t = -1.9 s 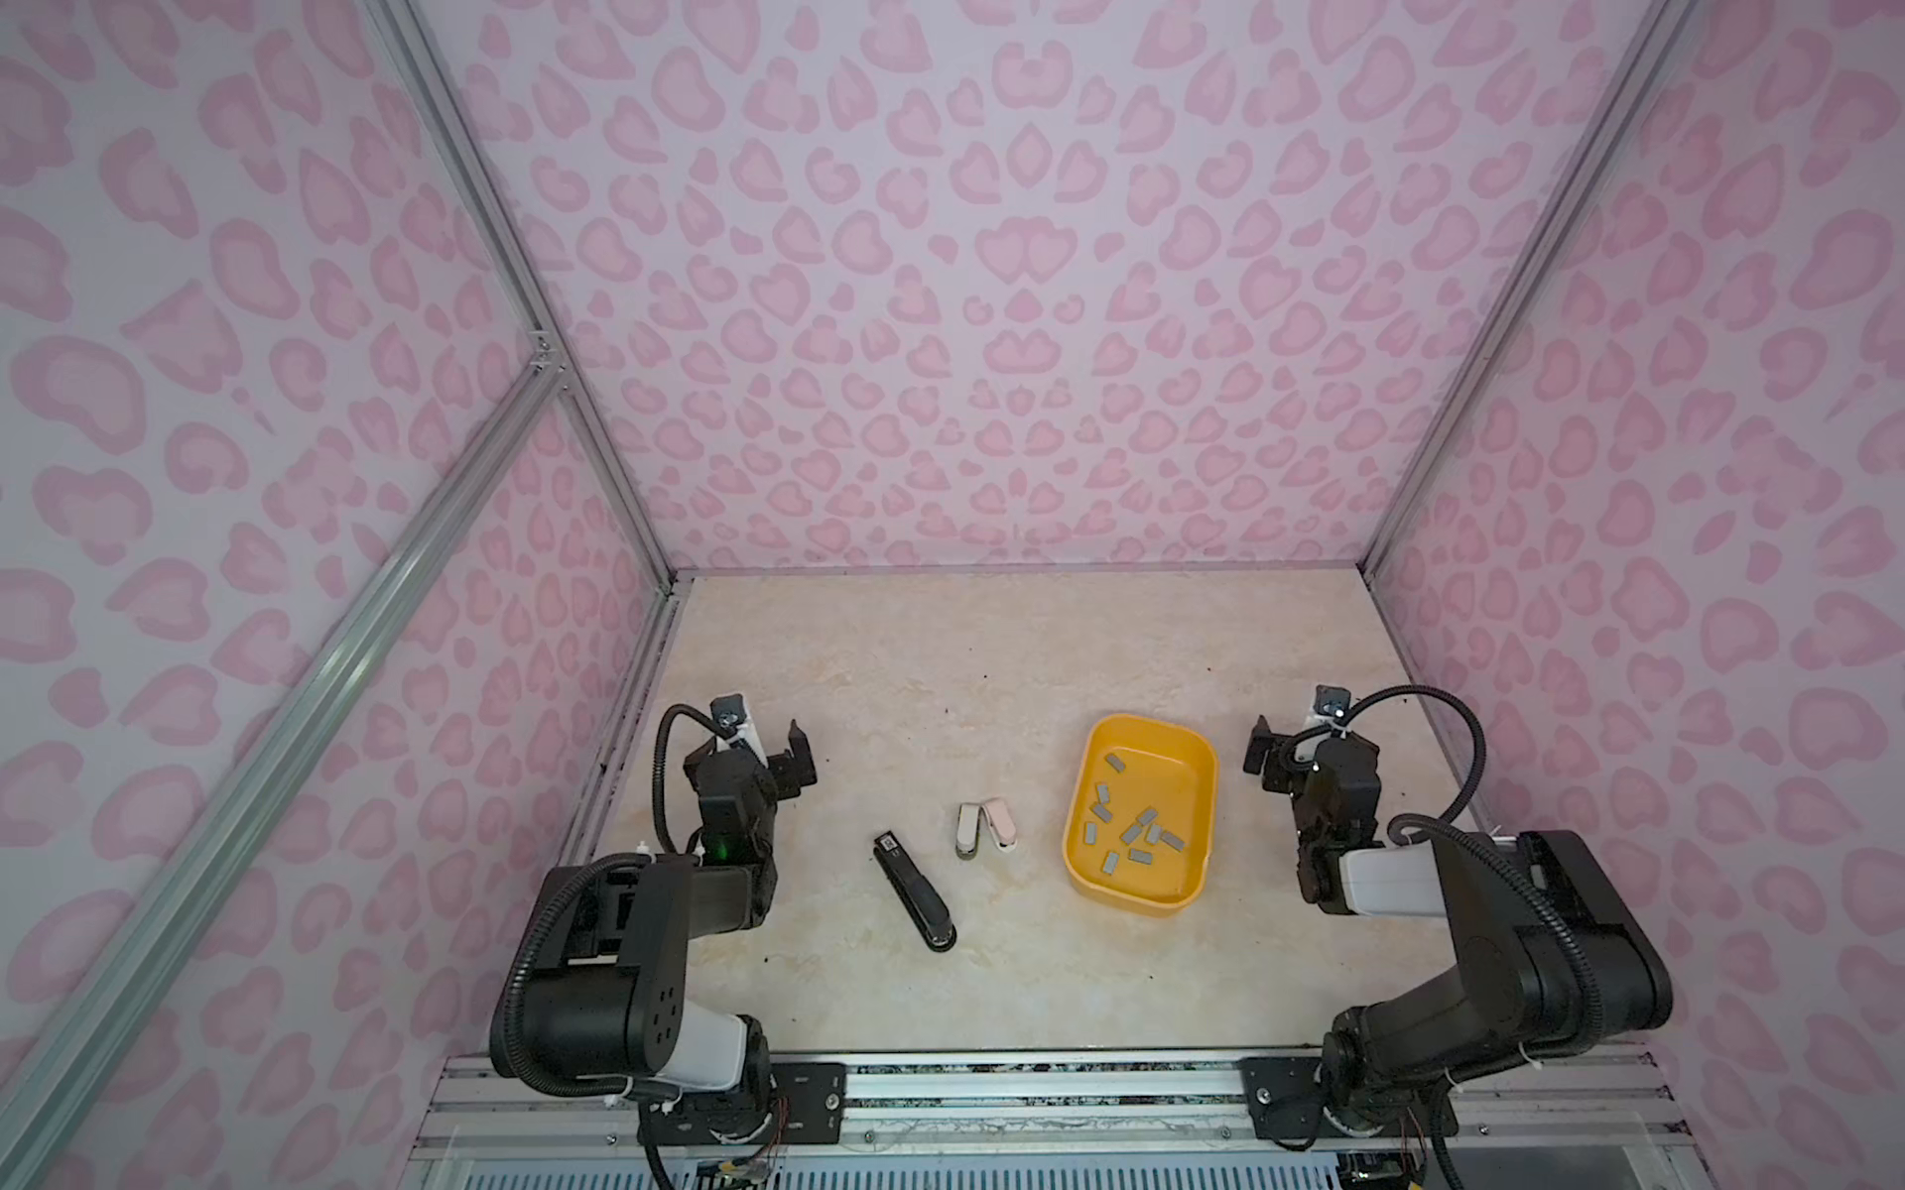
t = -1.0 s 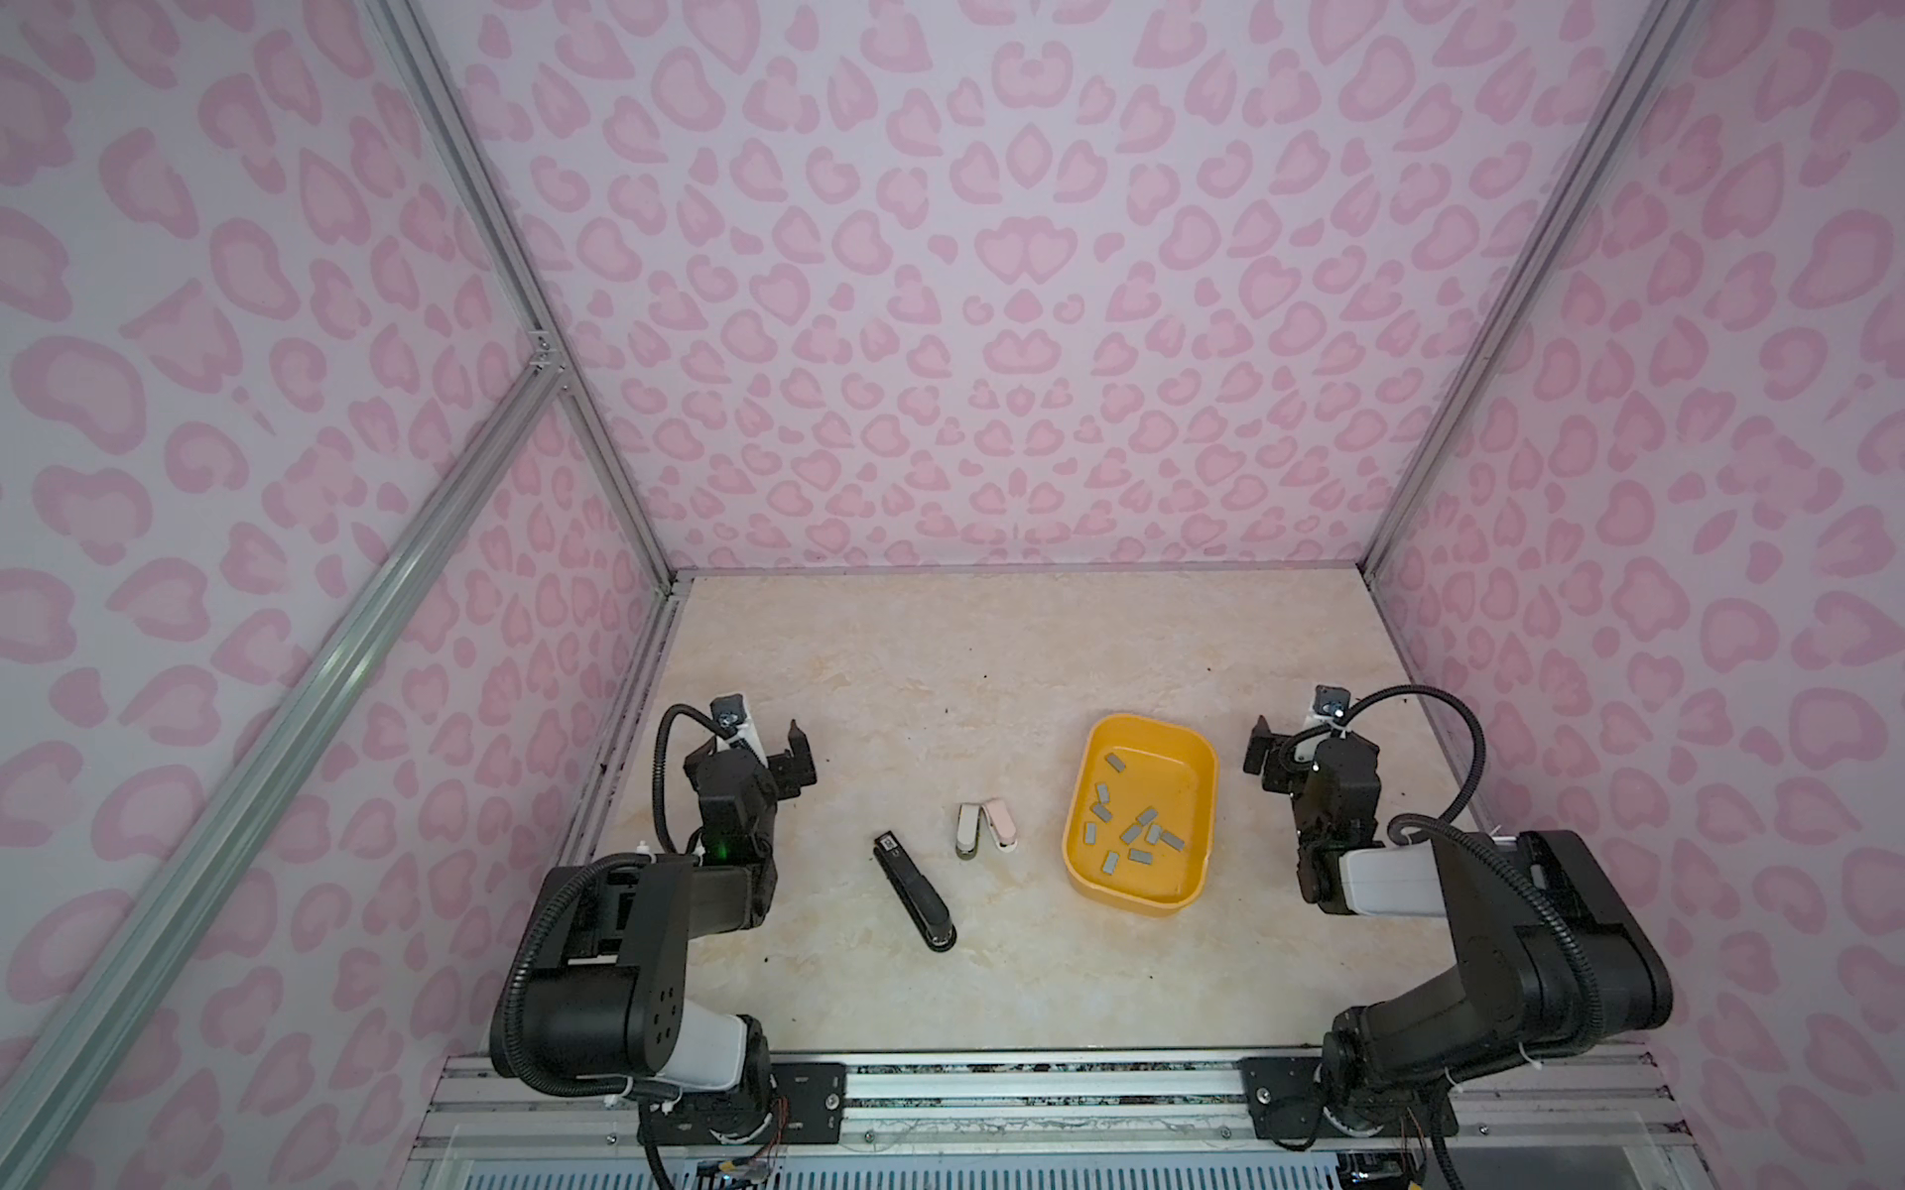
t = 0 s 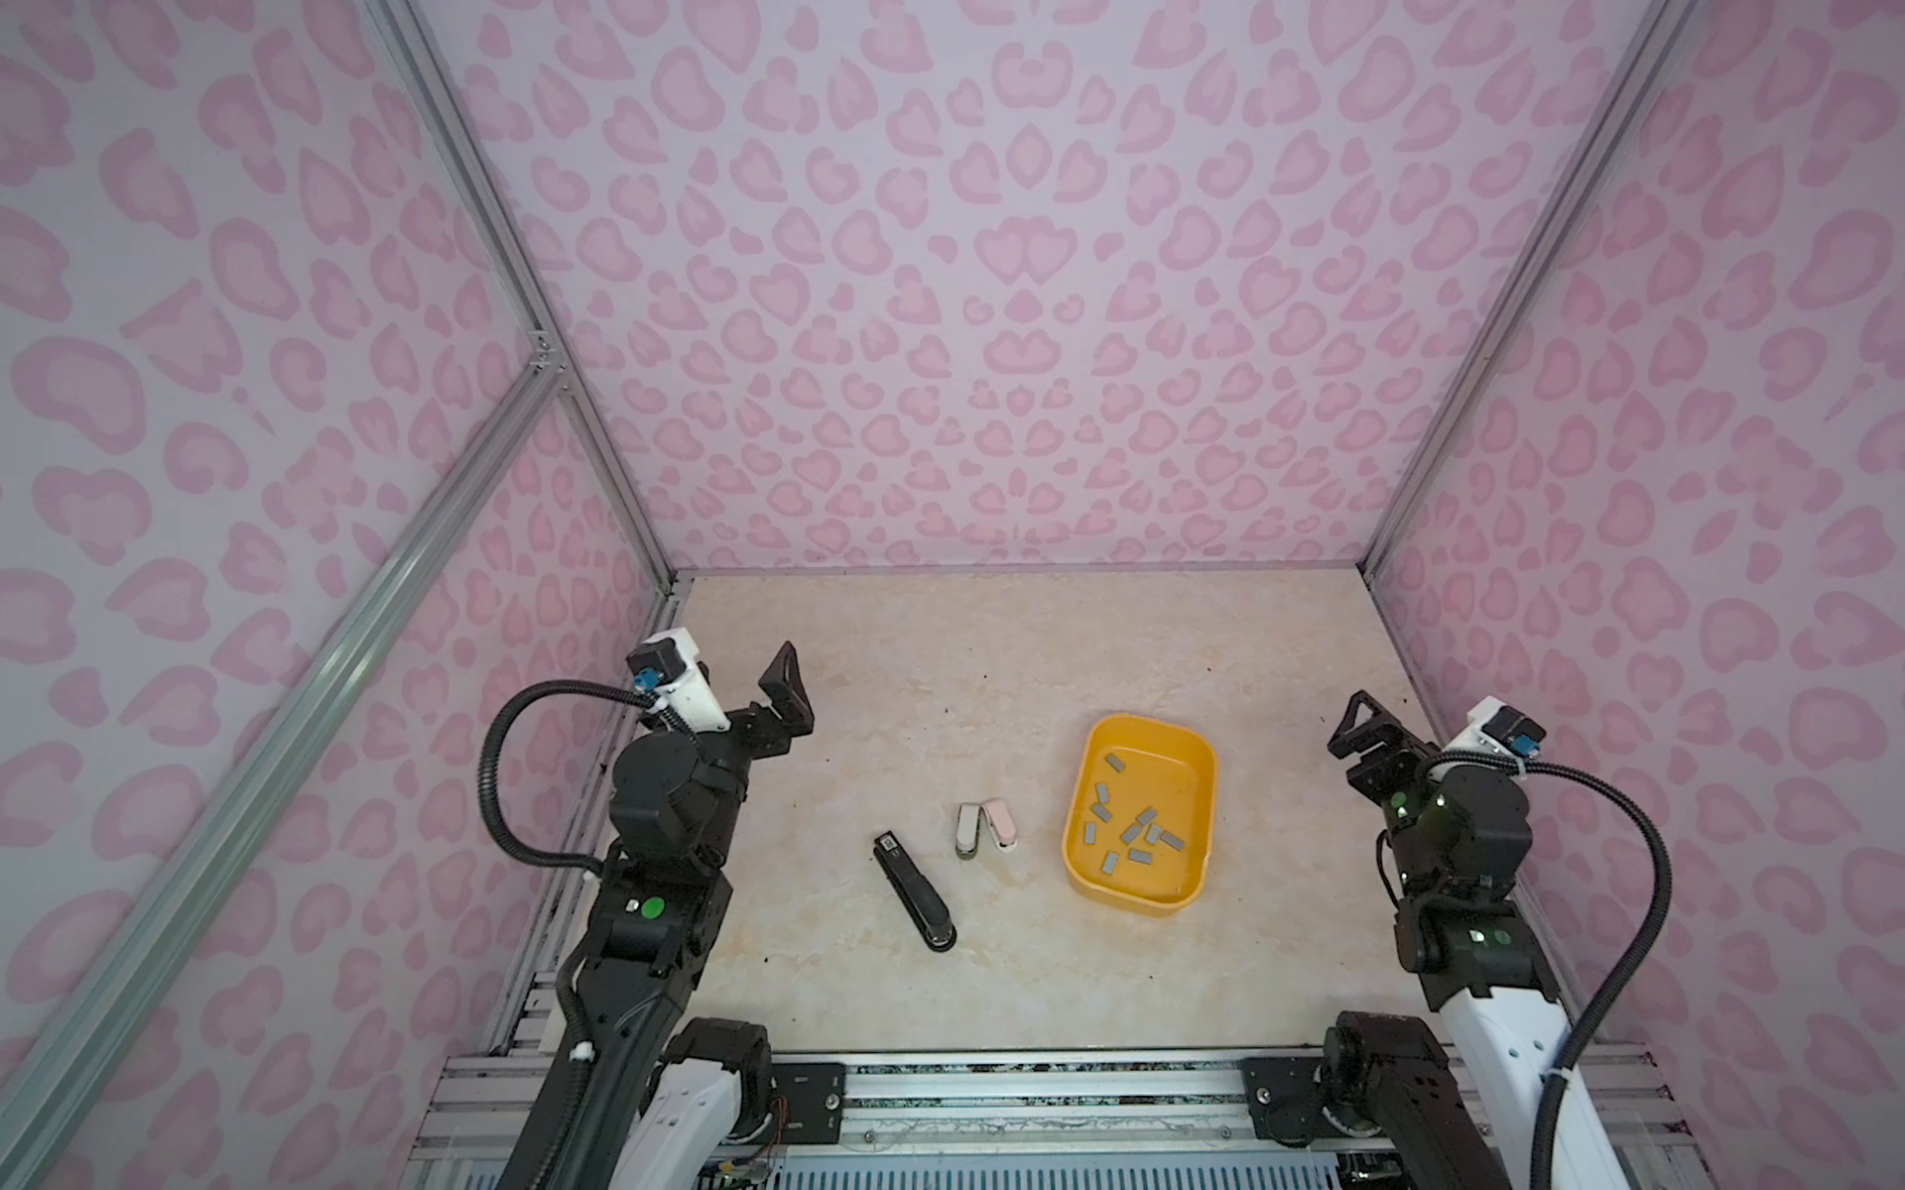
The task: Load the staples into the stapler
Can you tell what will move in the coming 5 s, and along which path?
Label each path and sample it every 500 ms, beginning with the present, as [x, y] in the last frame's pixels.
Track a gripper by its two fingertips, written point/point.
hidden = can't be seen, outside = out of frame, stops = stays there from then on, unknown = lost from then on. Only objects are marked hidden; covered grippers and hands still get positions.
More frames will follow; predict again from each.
robot's left gripper: [707, 663]/[789, 646] [683, 585]/[772, 577] [831, 633]/[886, 678] [976, 726]/[984, 792] [1003, 737]/[993, 802] [1010, 778]/[988, 833] [1036, 817]/[1017, 863] [1021, 800]/[1001, 842] [1015, 810]/[998, 842] [1014, 818]/[1005, 835] [1003, 758]/[1002, 778]
robot's right gripper: [1359, 695]/[1422, 742] [1256, 664]/[1290, 677] [1063, 696]/[1118, 690] [1064, 759]/[1115, 752] [1080, 773]/[1113, 769] [1103, 767]/[1117, 766] [1139, 741]/[1167, 743] [1163, 738]/[1193, 743] [1159, 738]/[1192, 743] [1167, 739]/[1200, 744] [1179, 745]/[1209, 750]

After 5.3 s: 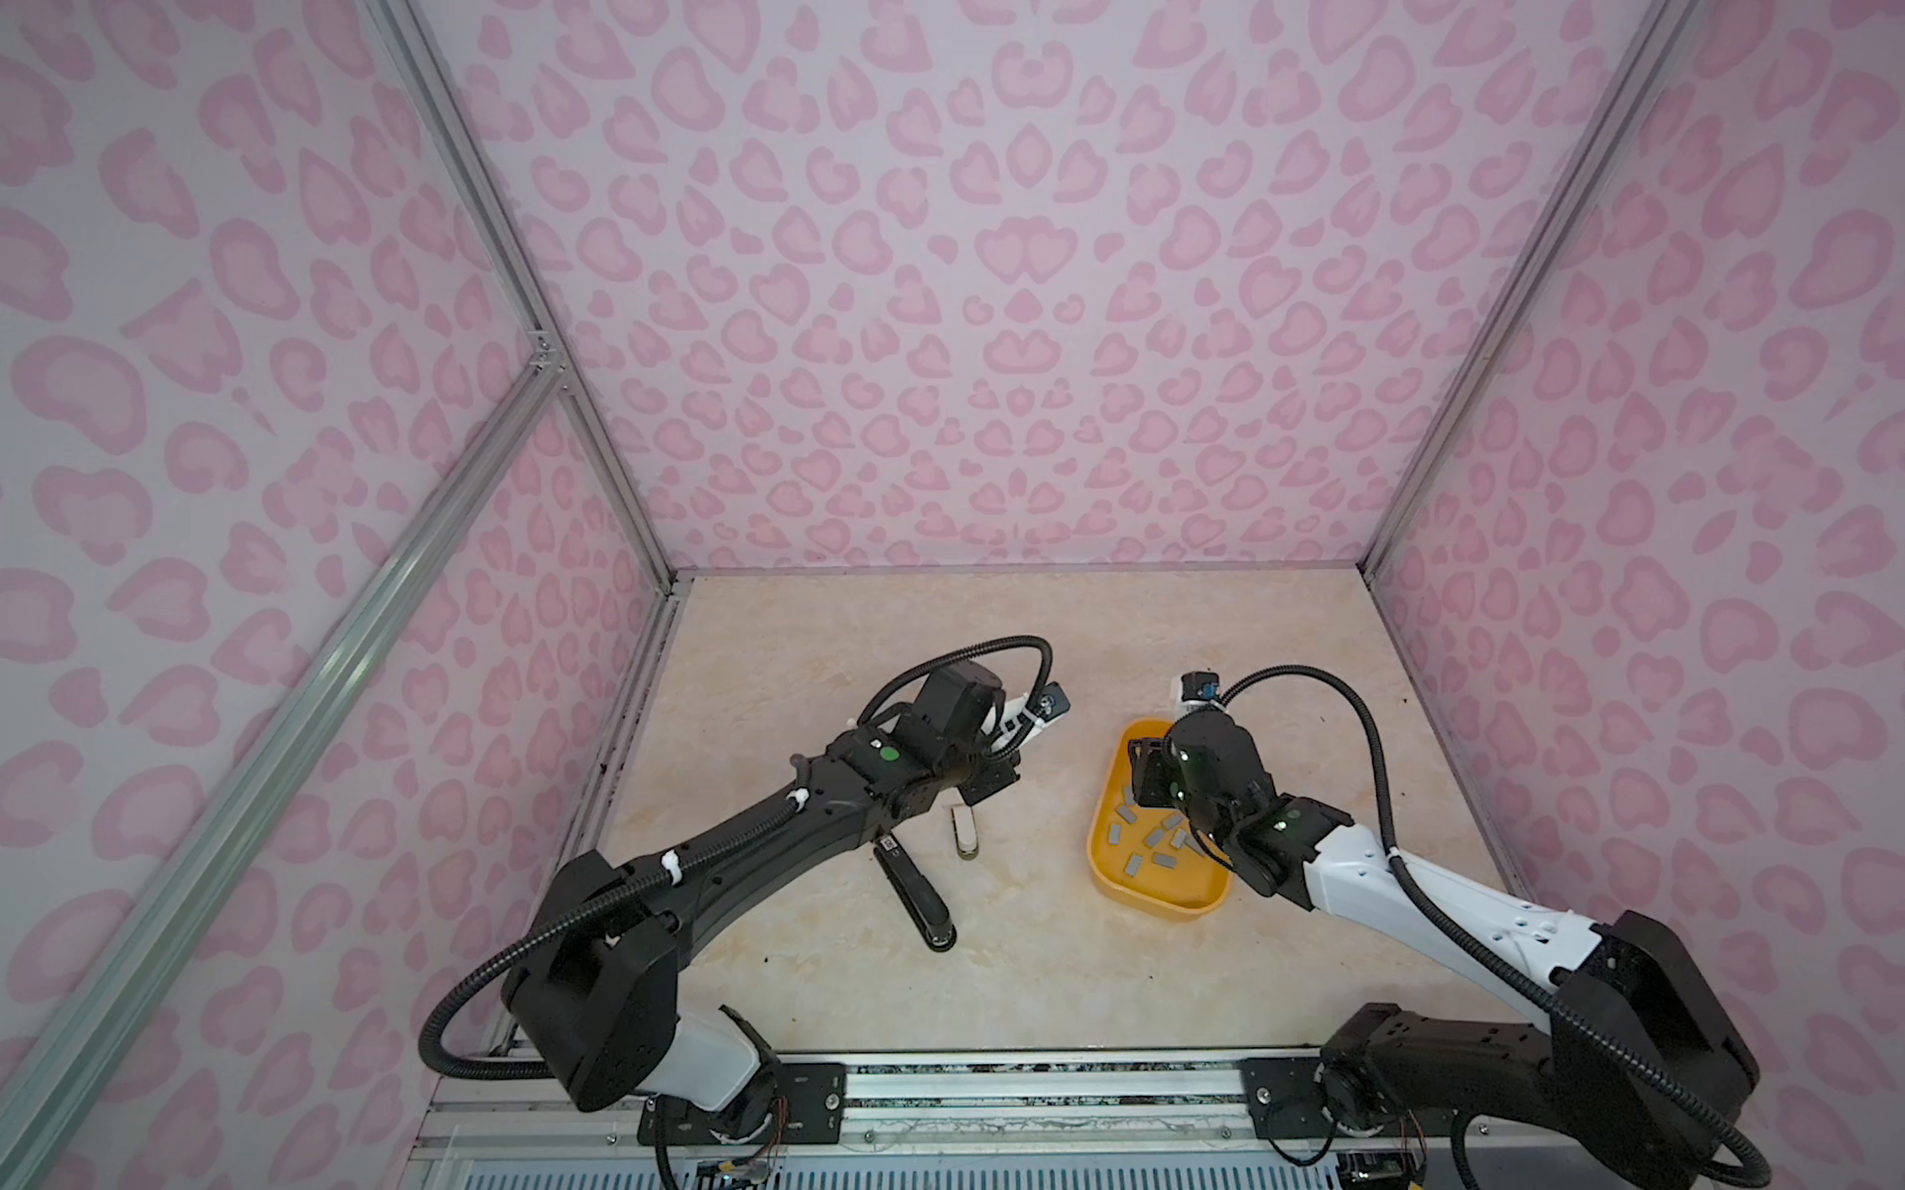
robot's left gripper: [1007, 730]/[1016, 748] [1003, 764]/[1014, 781] [1019, 770]/[1030, 787] stops
robot's right gripper: [1130, 745]/[1160, 746] [1072, 751]/[1094, 748] [1071, 744]/[1095, 738] [1042, 759]/[1061, 753] [1034, 759]/[1051, 754] [1050, 759]/[1065, 757] [1075, 739]/[1077, 738] [1041, 755]/[1045, 753] [1032, 760]/[1035, 758] [1017, 782]/[1018, 782] [1001, 793]/[1002, 793]

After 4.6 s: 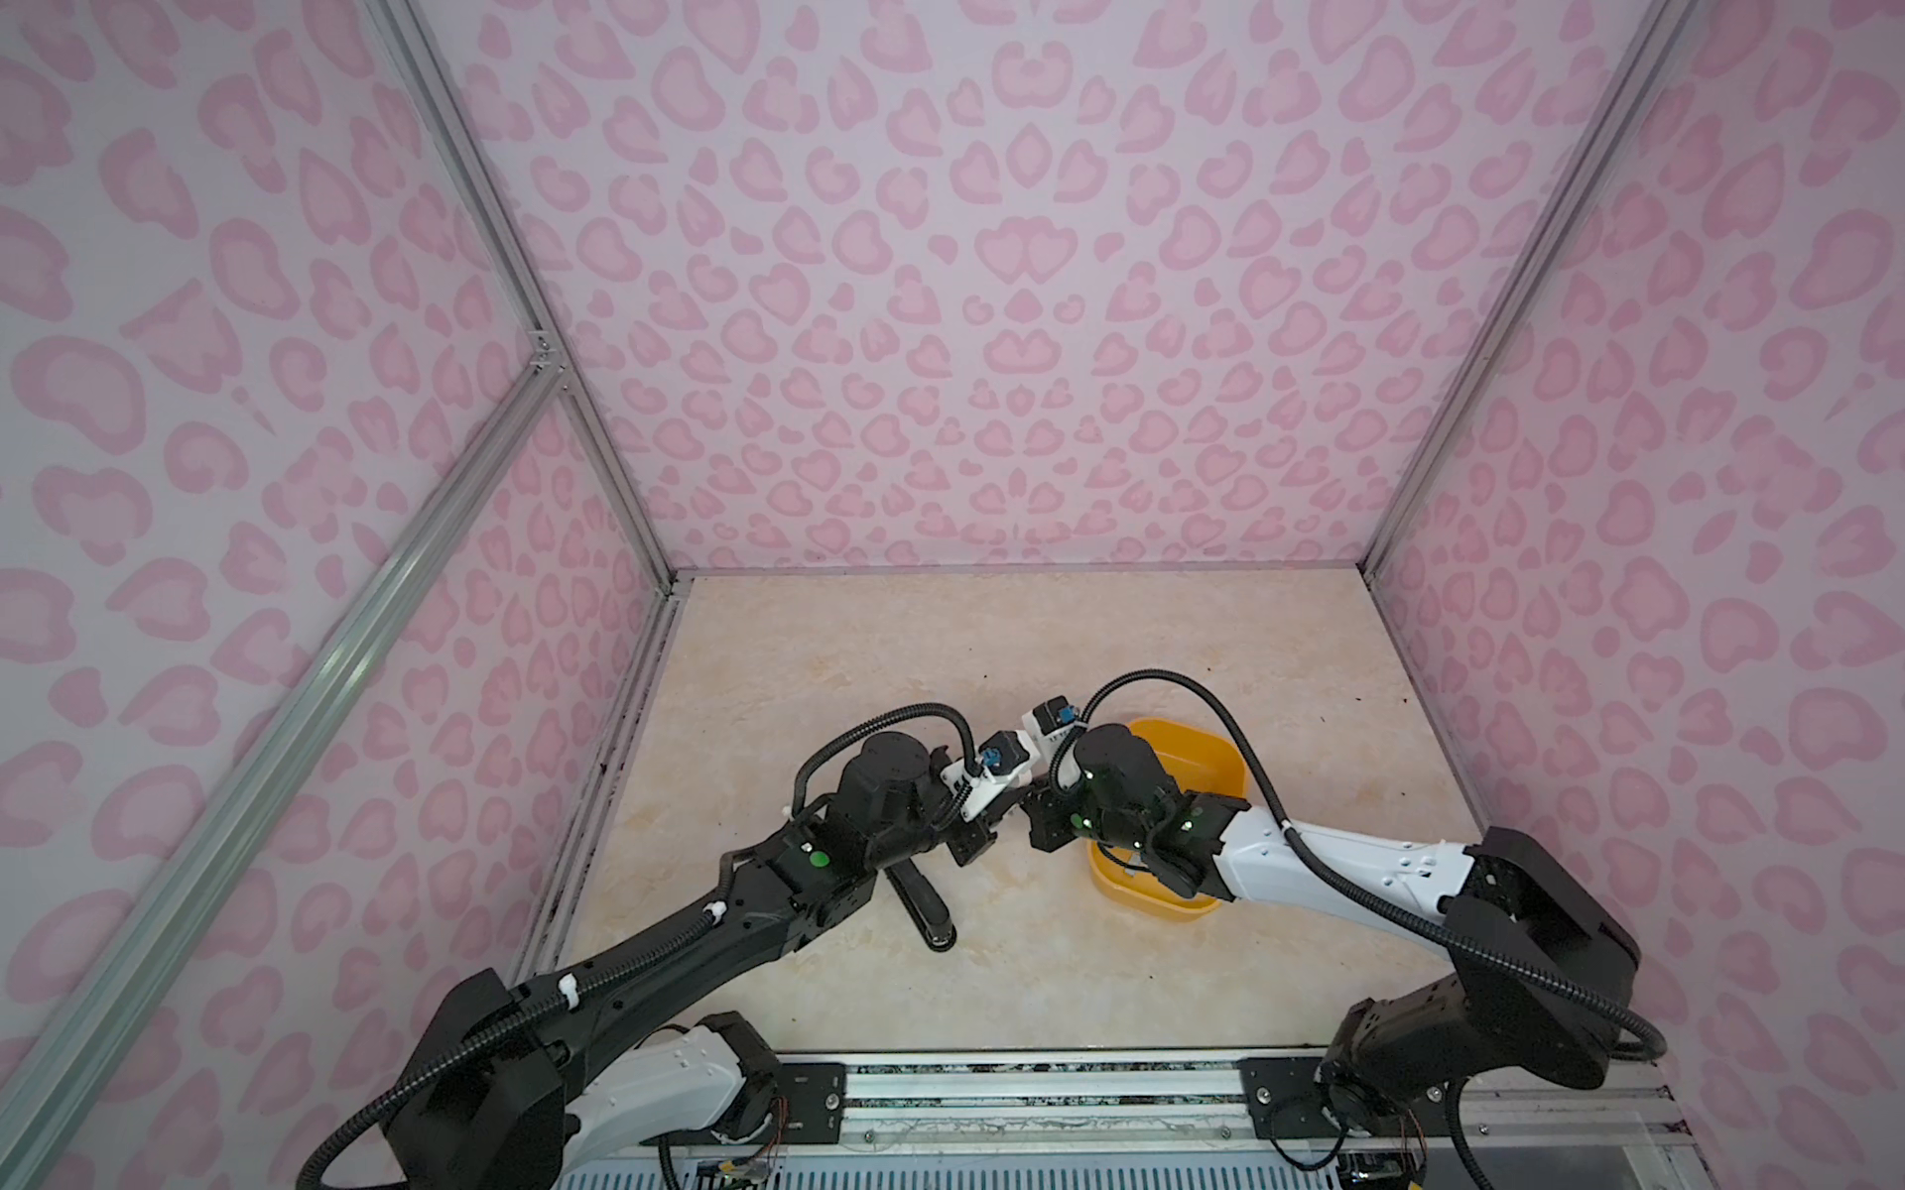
small pink stapler: hidden hidden hidden hidden [1015, 788] [1027, 807] [1032, 818] [1035, 824] [1036, 830] [1036, 826] [1035, 788]
robot's left gripper: [1019, 769]/[1029, 787] [1023, 763]/[1034, 781] [1009, 756]/[1021, 774] [1000, 754]/[1013, 772] [1018, 772]/[1029, 792] [1043, 802]/[1049, 825] [1048, 814]/[1053, 838] [1049, 819]/[1053, 843] [1047, 818]/[1051, 842] [1047, 825]/[1051, 850] [1052, 835]/[1054, 860]
robot's right gripper: [1009, 792]/[1010, 791] [1014, 787]/[1020, 784] [1073, 755]/[1105, 737] [1046, 821]/[1081, 762] [1024, 853]/[1049, 784] [1020, 859]/[1044, 787] [1016, 867]/[1033, 801] [1013, 862]/[1025, 812] [1016, 867]/[1026, 814] [1018, 870]/[1023, 830] [1017, 867]/[1019, 848]

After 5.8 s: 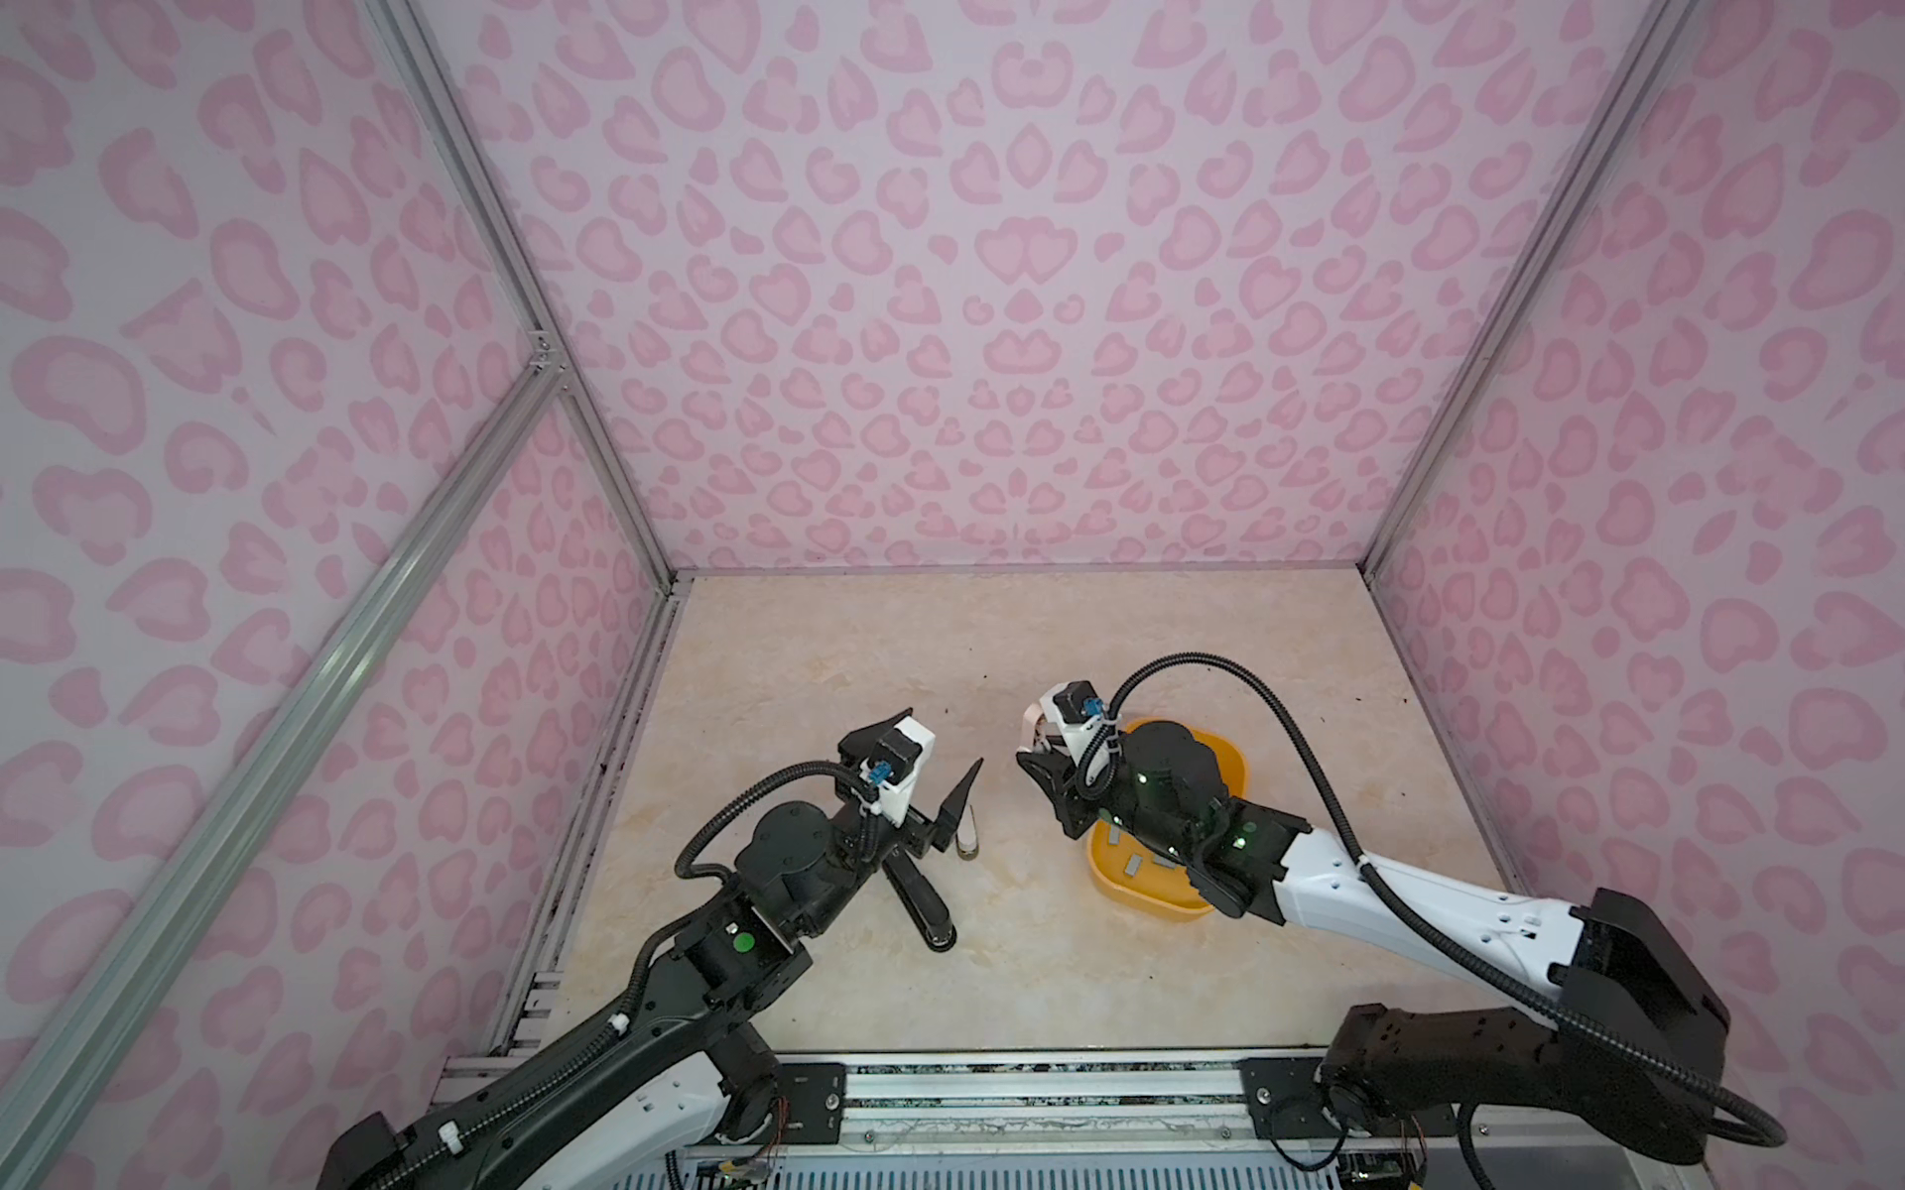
small pink stapler: [1033, 729] hidden hidden hidden [1045, 791] stops
robot's left gripper: [915, 713]/[979, 760] [882, 683]/[966, 715] [873, 684]/[959, 706] [885, 650]/[972, 682] [918, 599]/[986, 674] [973, 767]/[933, 830] [988, 817]/[940, 862] [983, 825]/[949, 855] [982, 828]/[953, 851] [977, 829]/[963, 840] [1009, 763]/[999, 779]
robot's right gripper: [1020, 756]/[1032, 746] [1024, 780]/[1038, 774] [1033, 799]/[1047, 796] [1025, 789]/[1070, 775] [1069, 758]/[1117, 748] [1107, 743]/[1155, 742] [1115, 736]/[1164, 735] [1113, 738]/[1162, 737] [1109, 741]/[1158, 739] [1109, 740]/[1158, 738] [1125, 738]/[1173, 738]

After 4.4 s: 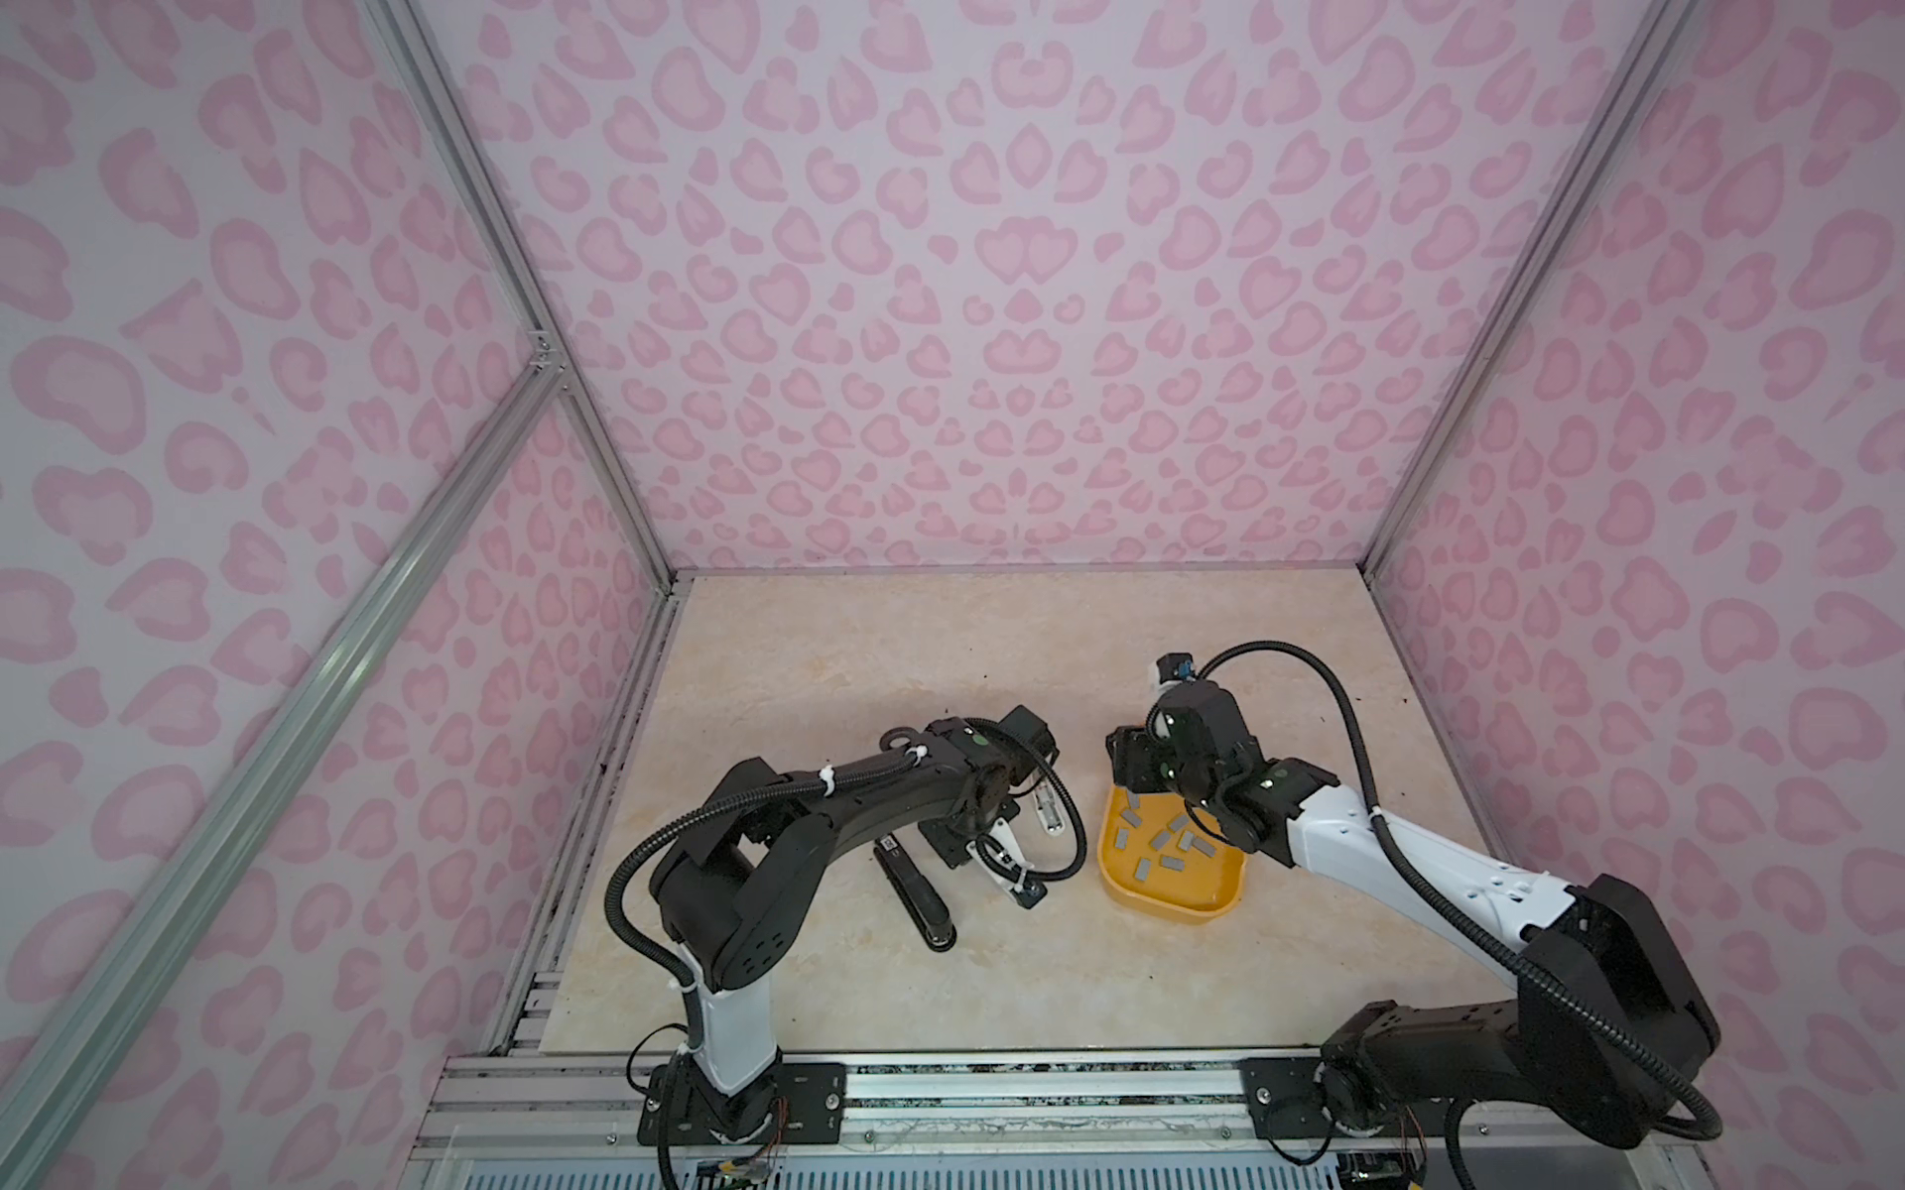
robot's left gripper: [974, 833]/[960, 844] [998, 789]/[987, 803] [1001, 703]/[1007, 722] [962, 779]/[975, 795] [979, 758]/[993, 773] [1002, 777]/[1014, 794] [1008, 787]/[1019, 805] [1004, 786]/[1015, 804] [997, 786]/[1008, 804] [997, 782]/[1009, 800] [981, 781]/[994, 799]
robot's right gripper: [1109, 740]/[1158, 738] [1118, 739]/[1167, 738] [1147, 732]/[1196, 733] [1080, 746]/[1123, 733] [1017, 786]/[1045, 765] [1017, 785]/[1043, 764] [1018, 777]/[1041, 760] [1020, 774]/[1043, 760] [1016, 776]/[1040, 762] [1017, 779]/[1042, 764] [1045, 814]/[1072, 781]

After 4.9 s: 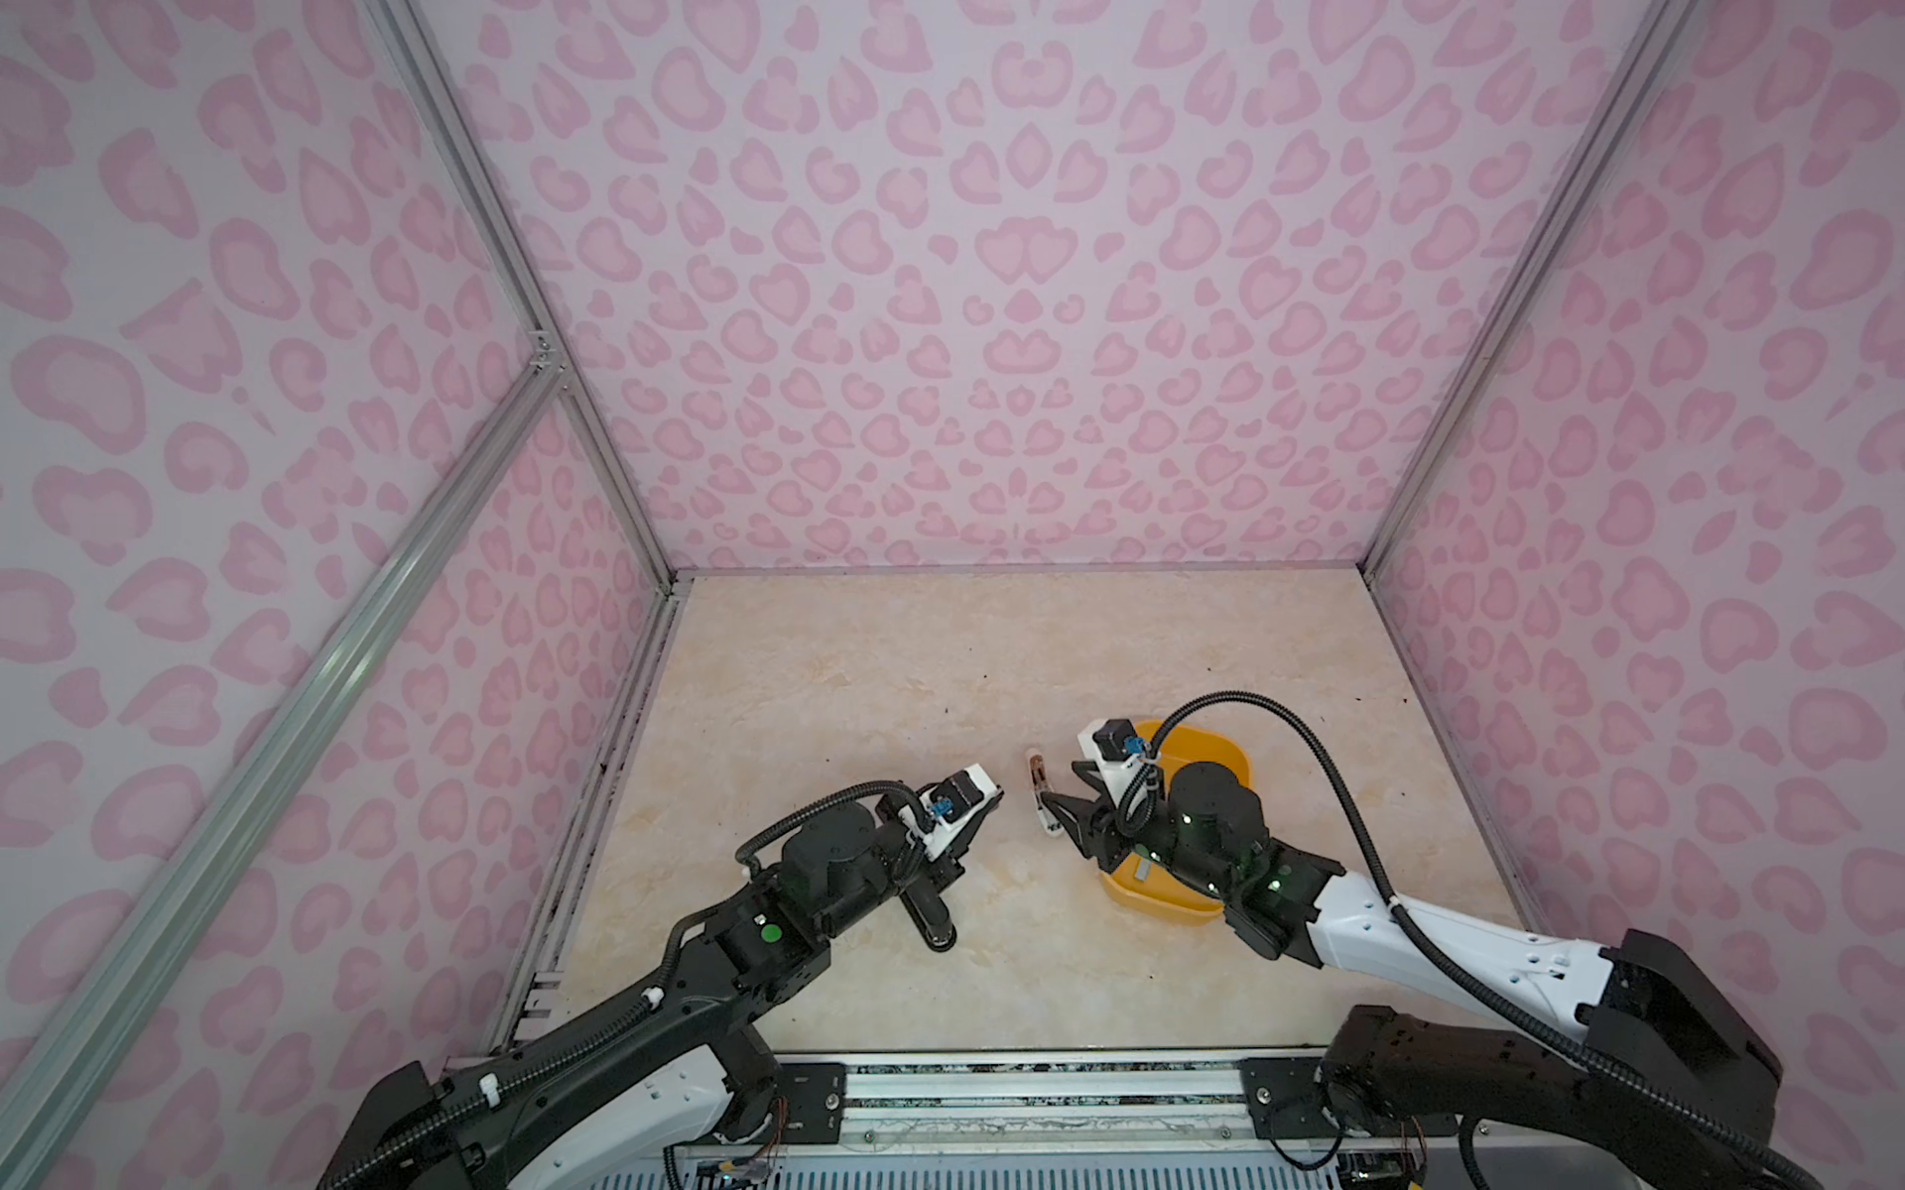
robot's left gripper: [985, 779]/[998, 797] [1001, 796]/[1012, 816] [1019, 819]/[1027, 842] [1015, 821]/[1022, 844] [1023, 826]/[1029, 850] [1025, 834]/[1031, 857] [1004, 807]/[1021, 852] [896, 746]/[952, 787] [796, 719]/[888, 726] [763, 726]/[851, 706] [766, 729]/[854, 710]
robot's right gripper: [1043, 793]/[1071, 767] [1029, 828]/[1051, 781] [1008, 855]/[1025, 798] [1013, 870]/[1022, 815] [1009, 881]/[1014, 822] [1003, 876]/[1006, 833] [1001, 867]/[1002, 850] [953, 831]/[959, 815] [975, 816]/[987, 807] [998, 806]/[1010, 800] [985, 823]/[1006, 812]

